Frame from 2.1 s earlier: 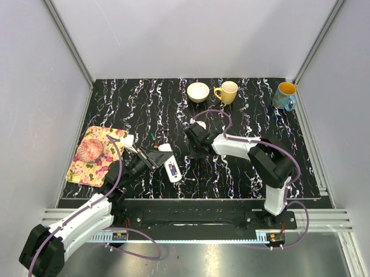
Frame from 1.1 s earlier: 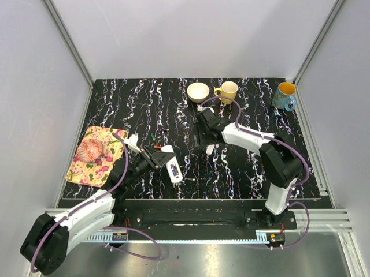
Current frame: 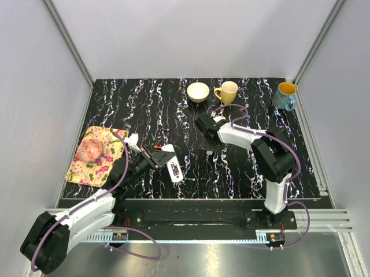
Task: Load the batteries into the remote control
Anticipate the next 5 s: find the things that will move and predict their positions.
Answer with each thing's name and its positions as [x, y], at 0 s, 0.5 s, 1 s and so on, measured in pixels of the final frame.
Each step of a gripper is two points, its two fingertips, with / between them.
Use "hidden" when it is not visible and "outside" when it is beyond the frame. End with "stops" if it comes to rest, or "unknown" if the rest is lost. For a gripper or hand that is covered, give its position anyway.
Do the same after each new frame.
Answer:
white remote control: [172, 163] [172, 163] [179, 157] [186, 151] [191, 150] stops
white battery cover: [210, 149] [210, 149] [208, 148] [205, 146] [201, 158] [201, 158] [201, 159] [200, 158] [197, 158] stops
robot's left gripper: [174, 153]/[174, 152] [174, 153]/[174, 152] [176, 152]/[176, 151] [187, 141]/[188, 140] [192, 140]/[193, 139] stops
robot's right gripper: [208, 150]/[215, 151] [210, 150]/[213, 151] [218, 149]/[222, 149] [210, 151]/[214, 149] [201, 158]/[204, 157] [199, 159]/[203, 158] [201, 159]/[204, 157] [200, 158]/[203, 157] [198, 159]/[201, 157] stops

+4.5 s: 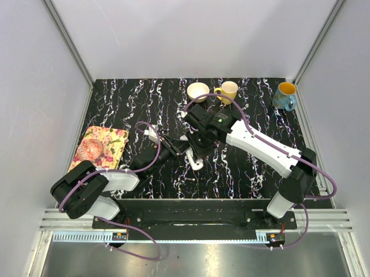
white battery cover: [195, 157] [195, 157] [194, 156] [194, 156] [194, 157] [194, 158] [195, 159] [195, 158] [196, 159] [195, 162] [195, 164]
robot's left gripper: [192, 142]/[193, 141] [192, 142]/[193, 141] [192, 142]/[193, 141] [192, 142]/[193, 141] [192, 142]/[193, 141] [192, 143]/[193, 141] [193, 143]/[193, 142] [194, 143]/[194, 141] [194, 142]/[194, 140] [193, 144]/[193, 142] [197, 149]/[197, 147]
robot's right gripper: [196, 159]/[200, 157] [196, 159]/[199, 157] [196, 158]/[199, 157] [196, 158]/[199, 157] [196, 158]/[199, 157] [194, 159]/[202, 155] [193, 159]/[205, 154] [189, 157]/[203, 152] [185, 154]/[203, 148] [201, 149]/[217, 148] [193, 158]/[206, 157]

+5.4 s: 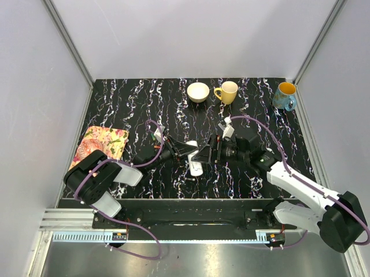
white remote control: [194, 158] [194, 158] [194, 158] [194, 157] [194, 157] [195, 158] [216, 148] [239, 141] [234, 137] stops
robot's left gripper: [197, 149]/[197, 147] [197, 148]/[197, 147] [197, 148]/[197, 146] [197, 148]/[197, 146] [198, 148]/[198, 147] [198, 149]/[198, 147] [191, 143]/[190, 134] [165, 138]/[173, 132] [159, 151]/[170, 145] [159, 155]/[170, 149] [162, 156]/[172, 150]
robot's right gripper: [192, 158]/[202, 160] [192, 160]/[199, 164] [192, 161]/[196, 164] [191, 162]/[194, 164] [191, 162]/[192, 164] [191, 163]/[192, 164] [201, 157]/[203, 157] [244, 145]/[248, 144] [238, 141]/[242, 140] [235, 142]/[240, 140] [226, 145]/[237, 141]

